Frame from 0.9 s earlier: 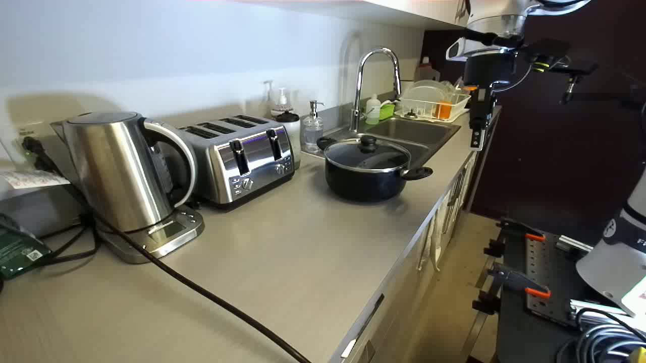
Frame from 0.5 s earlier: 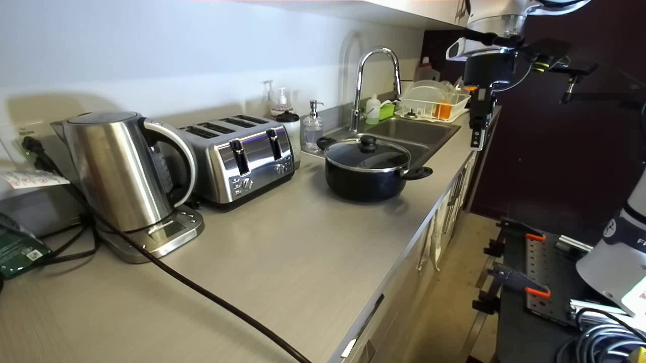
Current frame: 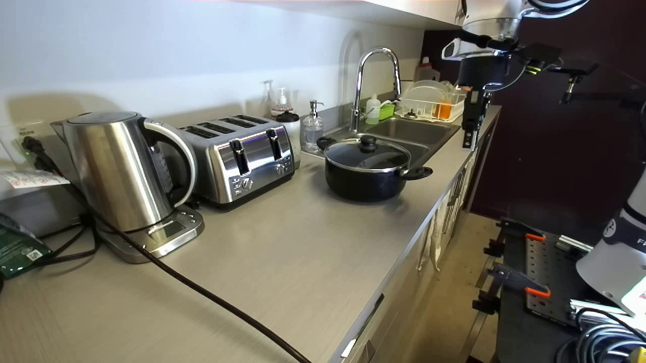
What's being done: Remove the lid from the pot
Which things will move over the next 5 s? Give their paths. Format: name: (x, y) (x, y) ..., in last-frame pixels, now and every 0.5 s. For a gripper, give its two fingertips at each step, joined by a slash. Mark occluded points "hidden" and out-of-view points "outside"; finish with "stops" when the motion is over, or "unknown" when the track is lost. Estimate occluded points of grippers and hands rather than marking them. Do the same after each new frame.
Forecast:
glass pot lid with black knob: (367, 154) (367, 154) (367, 154) (367, 154) (367, 154) (367, 154) (368, 154) (368, 154) (362, 151) (357, 149) (350, 160)
black two-finger robot gripper: (467, 149)/(473, 135) (439, 148)/(449, 139) (413, 138)/(429, 130) (390, 135)/(411, 128) (372, 141)/(395, 133) (362, 144)/(386, 137) (363, 147)/(372, 143) (363, 147)/(372, 143) (358, 144)/(366, 140) (353, 141)/(361, 136) (347, 152)/(354, 145)

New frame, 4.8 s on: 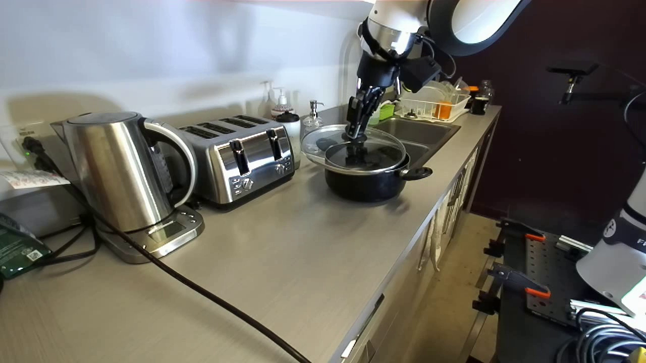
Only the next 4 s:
glass pot lid with black knob: (353, 147) (345, 178) (337, 209) (331, 232) (328, 237) (326, 241) stops
black two-finger robot gripper: (350, 139)/(357, 134) (343, 170)/(348, 162) (336, 201)/(338, 191) (330, 224)/(332, 211) (329, 229)/(330, 216) (327, 232)/(329, 218) (328, 226)/(331, 209) (329, 220)/(332, 199) (330, 216)/(333, 193)

